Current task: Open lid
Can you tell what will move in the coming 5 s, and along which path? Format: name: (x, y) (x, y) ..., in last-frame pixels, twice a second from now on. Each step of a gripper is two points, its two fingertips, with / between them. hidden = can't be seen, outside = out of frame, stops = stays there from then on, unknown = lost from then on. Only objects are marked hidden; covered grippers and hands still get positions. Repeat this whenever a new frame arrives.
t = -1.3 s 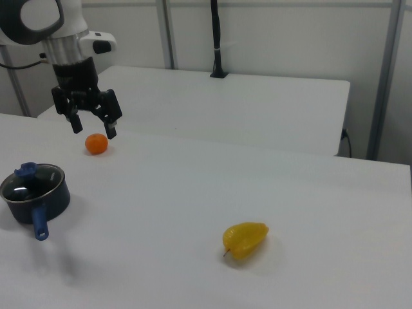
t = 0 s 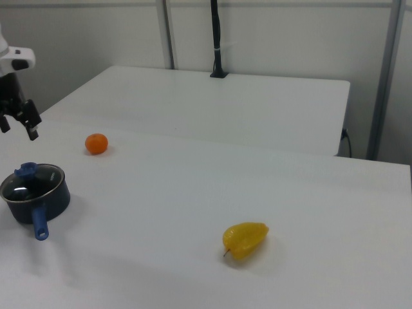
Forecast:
glass lid with blue knob: (32, 183) (32, 183) (32, 183) (32, 183) (31, 179) (29, 174) (28, 169) (74, 178) (126, 189) (131, 205) (133, 221)
black robot gripper: (6, 131)/(33, 140) (8, 147)/(35, 155) (11, 163)/(37, 169) (16, 171)/(36, 174) (16, 168)/(33, 171) (15, 163)/(30, 167) (14, 159)/(27, 163) (60, 167)/(75, 171) (114, 176)/(128, 180) (120, 192)/(135, 197) (123, 208)/(138, 213)

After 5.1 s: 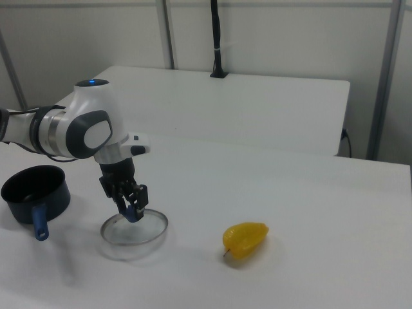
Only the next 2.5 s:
glass lid with blue knob: (134, 226) (132, 230) (131, 235) stops
black robot gripper: (124, 213)/(139, 218) (119, 217)/(138, 224) (115, 221)/(137, 230) (104, 206)/(128, 215) (85, 170)/(111, 177) (68, 136)/(96, 142)

